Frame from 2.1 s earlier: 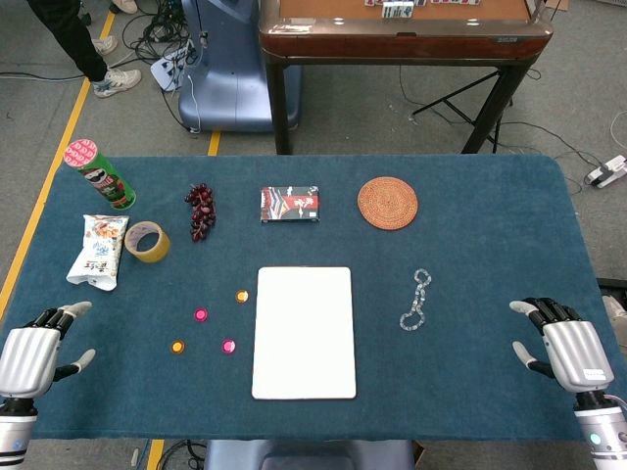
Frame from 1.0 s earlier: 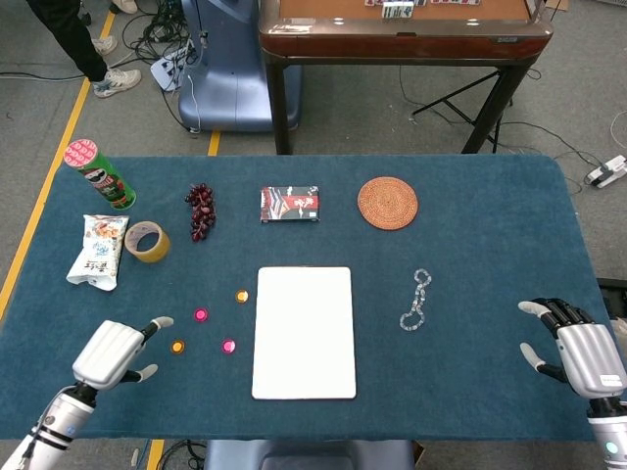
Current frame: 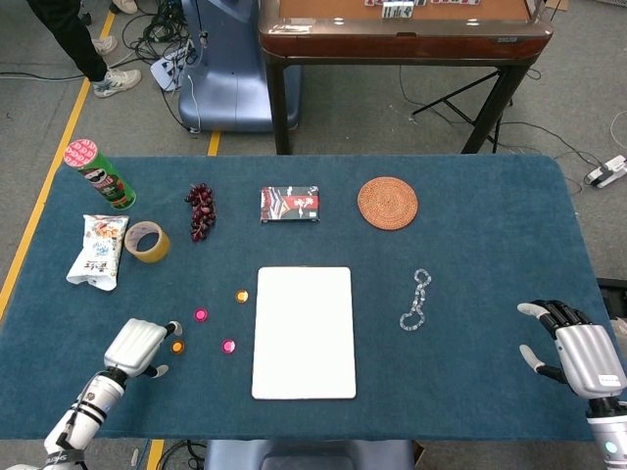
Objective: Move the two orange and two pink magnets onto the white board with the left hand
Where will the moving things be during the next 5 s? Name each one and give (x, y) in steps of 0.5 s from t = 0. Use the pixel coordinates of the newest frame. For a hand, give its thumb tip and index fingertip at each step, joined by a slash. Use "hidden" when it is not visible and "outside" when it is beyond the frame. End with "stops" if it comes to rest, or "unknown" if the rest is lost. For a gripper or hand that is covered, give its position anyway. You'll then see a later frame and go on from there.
orange round magnet: (177, 347) (177, 347) (177, 347) (177, 347) (177, 347) (177, 347) (177, 347) (178, 347) (184, 346) (211, 350) (245, 354)
left robot hand: (167, 368)/(179, 332) (172, 366)/(182, 335) (176, 359)/(184, 333) (177, 356)/(184, 335) (174, 355)/(181, 335) (172, 355)/(178, 335) (173, 355)/(179, 337) (174, 354)/(180, 338) (179, 354)/(184, 337) (206, 358)/(213, 341) (239, 361)/(249, 345)
right robot hand: (521, 347)/(518, 307) (522, 346)/(519, 306) (521, 346)/(518, 307) (521, 346)/(518, 307) (521, 346)/(518, 307) (521, 346)/(518, 307) (521, 346)/(518, 307) (522, 346)/(519, 306) (523, 346)/(521, 306) (527, 346)/(524, 306) (533, 346)/(532, 306)

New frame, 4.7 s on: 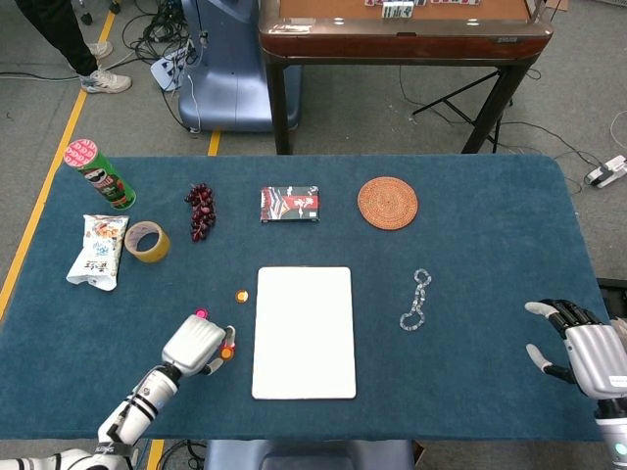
orange round magnet: (226, 352) (257, 355) (272, 361) stops
left robot hand: (221, 360)/(229, 344) (251, 361)/(262, 347) (265, 368)/(278, 352) (247, 346)/(263, 315) (235, 317)/(243, 289) (246, 313)/(252, 288) (244, 310)/(248, 287) stops
right robot hand: (528, 346)/(526, 306) (537, 346)/(536, 305) (544, 345)/(544, 305) (540, 346)/(540, 305) (537, 345)/(536, 305) stops

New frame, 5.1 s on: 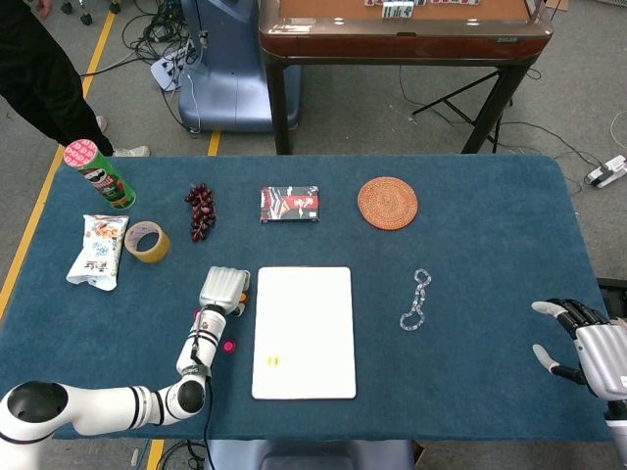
orange round magnet: (242, 298) (252, 307) (263, 326) (267, 339) stops
left robot hand: (242, 305)/(245, 289) (250, 315)/(256, 299) (259, 335)/(268, 318) (263, 347)/(272, 330) (261, 349)/(273, 329) (242, 348)/(254, 322) (233, 355)/(244, 333) (230, 356)/(241, 335) (229, 357)/(239, 337) stops

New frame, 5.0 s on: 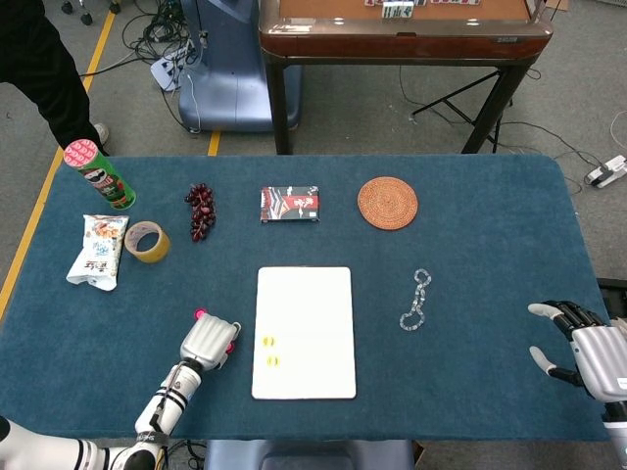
pink round magnet: (228, 347) (226, 346) (248, 332) (270, 318) (288, 307) (293, 302) stops
left robot hand: (225, 355)/(234, 338) (224, 353)/(232, 337) (245, 341)/(254, 323) (267, 326)/(276, 309) (285, 315)/(293, 297) (282, 313)/(295, 286) (247, 313)/(257, 283) (218, 321)/(226, 294) (204, 325)/(210, 301) stops

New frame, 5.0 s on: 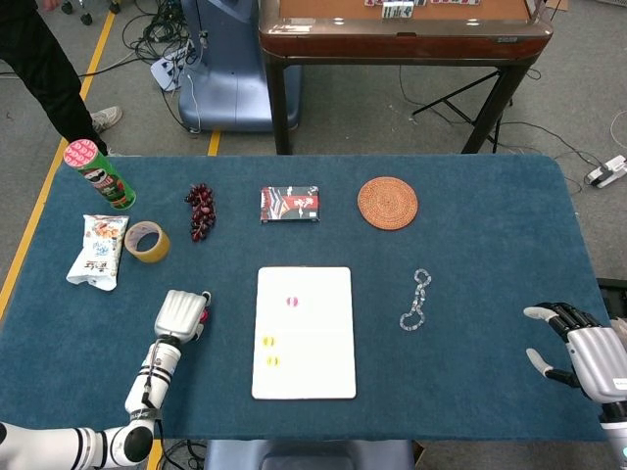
pink round magnet: (201, 314) (201, 314) (201, 314) (201, 314) (202, 314) (201, 314) (201, 314) (206, 315) (231, 317) (271, 319) hidden
left robot hand: (202, 325)/(207, 305) (201, 324)/(206, 305) (200, 324)/(205, 305) (201, 324)/(206, 306) (203, 324)/(207, 306) (201, 323)/(204, 305) (200, 322)/(203, 305) (204, 323)/(208, 306) (229, 325)/(235, 308) (268, 328)/(276, 310) (283, 331)/(292, 313)
right robot hand: (528, 351)/(524, 311) (529, 351)/(525, 311) (529, 351)/(525, 311) (529, 351)/(525, 311) (529, 351)/(525, 311) (529, 351)/(525, 311) (529, 351)/(526, 311) (529, 351)/(526, 312) (531, 351)/(527, 312) (535, 351)/(532, 311) (541, 351)/(539, 310)

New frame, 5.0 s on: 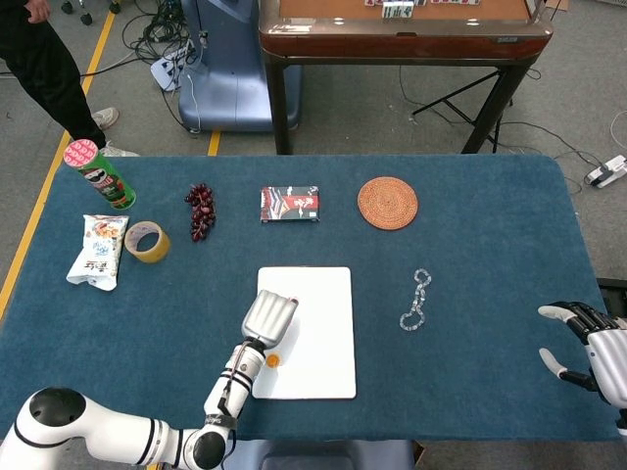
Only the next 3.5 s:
left robot hand: (283, 331)/(292, 313) (289, 329)/(298, 312) (295, 328)/(305, 311) (296, 327)/(308, 305) (278, 325)/(293, 289) (226, 308)/(241, 270) (161, 314)/(175, 279) (103, 345)/(109, 307)
right robot hand: (541, 351)/(539, 310) (546, 349)/(545, 309) (548, 349)/(547, 308) (548, 349)/(547, 309) (544, 349)/(542, 310) (533, 350)/(530, 310) (525, 350)/(521, 311) (525, 349)/(521, 310)

